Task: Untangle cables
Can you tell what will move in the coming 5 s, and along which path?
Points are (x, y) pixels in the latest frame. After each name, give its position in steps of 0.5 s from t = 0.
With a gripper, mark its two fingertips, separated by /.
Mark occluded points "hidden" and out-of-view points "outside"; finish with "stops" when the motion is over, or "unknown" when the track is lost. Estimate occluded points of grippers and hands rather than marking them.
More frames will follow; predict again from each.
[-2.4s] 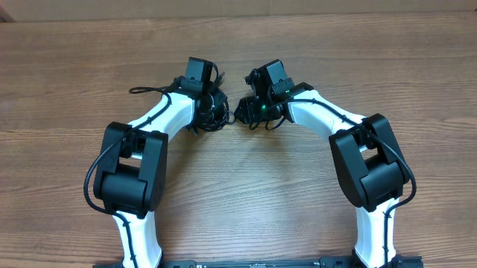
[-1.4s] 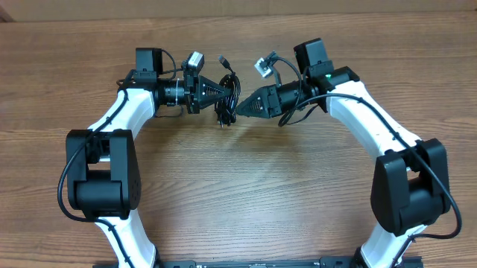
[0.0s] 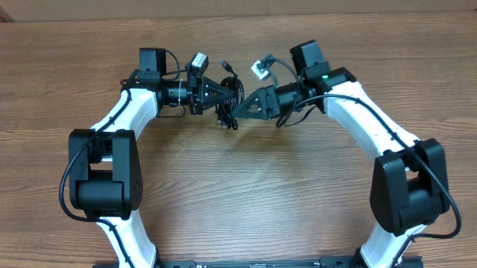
black cable bundle: (230, 100) (230, 102) (230, 102) (230, 103) (229, 102) (227, 101) (229, 100) (231, 99) (225, 108) (212, 124) (207, 130)
robot's left gripper: (232, 93)/(232, 93) (232, 93)/(232, 93) (232, 93)/(232, 93) (232, 93)/(232, 93) (232, 92)/(232, 92) (232, 92)/(232, 92) (232, 91)/(232, 91) (231, 90)/(231, 90) (226, 92)/(226, 92) (219, 114)/(219, 114) (217, 116)/(218, 116)
robot's right gripper: (237, 114)/(240, 114) (246, 116)/(250, 117) (235, 123)/(238, 122) (234, 121)/(236, 120) (227, 125)/(230, 123) (216, 119)/(218, 117) (204, 114)/(212, 115) (218, 114)/(218, 114) (226, 121)/(226, 121) (232, 119)/(233, 119) (233, 138)/(241, 138)

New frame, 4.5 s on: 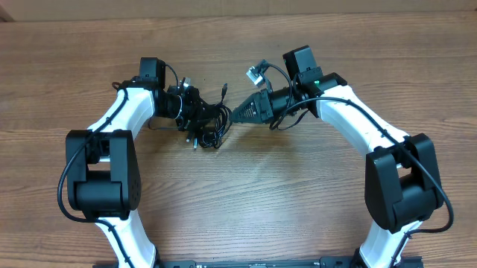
black cable bundle: (212, 124) (207, 130) (202, 135) (195, 135) (189, 132) (186, 130) (187, 130) (189, 130) (200, 127) (229, 112) (227, 112)
robot's left gripper: (219, 114)/(219, 114) (217, 116)/(218, 116) (211, 122)/(211, 122) (199, 117)/(199, 117) (196, 117)/(196, 117) (195, 116)/(196, 116) (197, 117)/(197, 117) (197, 117)/(197, 117) (204, 121)/(204, 121) (204, 128)/(210, 121) (206, 123)/(216, 112)
robot's right gripper: (232, 119)/(233, 119) (233, 138)/(241, 138) (228, 141)/(237, 140) (224, 127)/(233, 126) (213, 136)/(222, 133) (214, 134)/(222, 132) (213, 131)/(218, 129) (212, 121)/(215, 120) (231, 119)/(231, 119) (259, 109)/(259, 109) (255, 111)/(256, 111)

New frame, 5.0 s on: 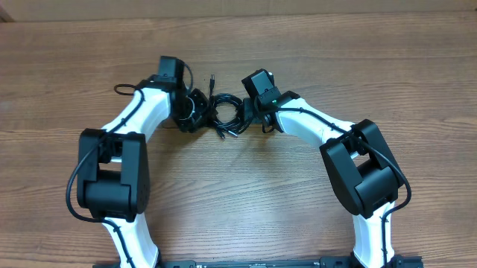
black cable bundle: (227, 112) (224, 112) (208, 127) (207, 127) (212, 127) (212, 127) (192, 138) (194, 138) (196, 138) stops
robot's left gripper: (206, 123)/(216, 112) (206, 121)/(206, 120) (188, 141)/(188, 141) (184, 142)/(184, 142) (186, 143)/(186, 142) (192, 140)/(192, 140) (165, 150)/(165, 150) (167, 134)/(175, 131) (181, 140)/(197, 134) (186, 134)/(198, 123) (194, 130)/(204, 117)
robot's right gripper: (255, 111)/(256, 111) (252, 109)/(252, 109) (243, 113)/(243, 113) (245, 114)/(245, 114) (252, 118)/(252, 118) (263, 114)/(263, 114) (324, 113)/(335, 112) (266, 112)/(275, 110) (236, 120)/(247, 118) stops

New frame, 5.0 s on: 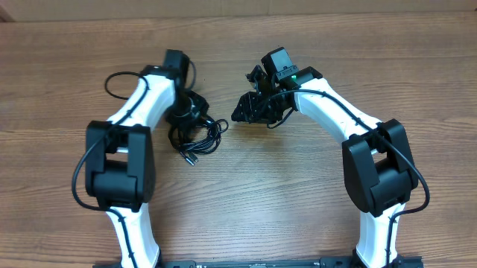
black cable bundle: (198, 136) (202, 117) (211, 103) (226, 98) (230, 100) (230, 102) (214, 108) (217, 107) (234, 106) (237, 103) (237, 104)
robot's left gripper: (194, 130)/(204, 117) (205, 128)/(205, 128) (226, 94)/(226, 94) (234, 91)/(234, 90) (242, 93)/(242, 92) (241, 96)/(241, 96) (212, 105)/(212, 104) (222, 101)/(222, 100) (240, 101)/(240, 101) (244, 99)/(244, 98) (244, 97)/(244, 97)
robot's right gripper: (235, 119)/(248, 120) (236, 119)/(248, 120) (247, 117)/(254, 117) (242, 107)/(242, 107) (238, 107)/(237, 107) (244, 107)/(244, 107) (258, 103)/(258, 103) (252, 111)/(251, 108) (240, 119)/(239, 117) stops

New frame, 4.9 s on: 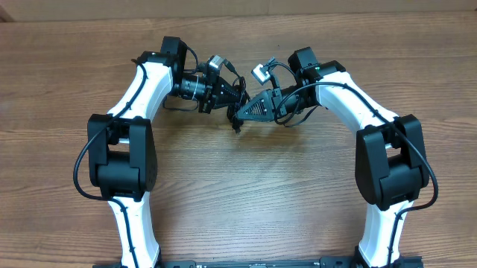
black cable bundle: (237, 103) (239, 107) (243, 109) (241, 104) (243, 106) (245, 114) (229, 115) (226, 118) stops
robot's left gripper: (244, 97)/(244, 97) (247, 100)/(247, 100) (253, 103)/(253, 103) (250, 101)/(250, 101) (250, 100)/(250, 100) (243, 106)/(243, 105) (226, 107)/(226, 107) (226, 110)/(227, 110) (231, 112)/(231, 112) stops
robot's right gripper: (240, 117)/(239, 117) (238, 118)/(237, 118) (237, 119)/(239, 121) (238, 119)/(242, 120) (242, 116)/(242, 116) (260, 102)/(260, 102) (269, 98)/(271, 100) (244, 112)/(246, 114) (230, 121)/(230, 122) (231, 121)/(232, 122) (240, 122)/(243, 124)

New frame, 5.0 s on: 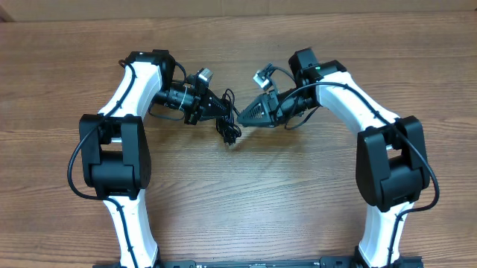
black cable bundle: (228, 119) (226, 121) (227, 121) (232, 121) (233, 123) (225, 129) (222, 132) (224, 131) (227, 128) (231, 129) (235, 132)
robot's left gripper: (231, 112)/(231, 112) (231, 112)/(231, 112) (232, 111)/(232, 110) (237, 109)/(237, 109) (239, 110)/(239, 109) (229, 121)/(229, 121) (227, 122)/(227, 122) (229, 119)/(230, 119) (231, 116)/(231, 116) (235, 112)/(235, 112) (233, 112)/(233, 111)
robot's right gripper: (240, 122)/(243, 124) (229, 132)/(230, 133) (228, 131)/(229, 131) (228, 131)/(228, 130) (229, 126)/(229, 126) (260, 102)/(260, 102) (242, 123)/(243, 122) (228, 137)/(228, 136) (226, 135)/(226, 134) (230, 130)/(230, 130) (232, 129)/(232, 129)

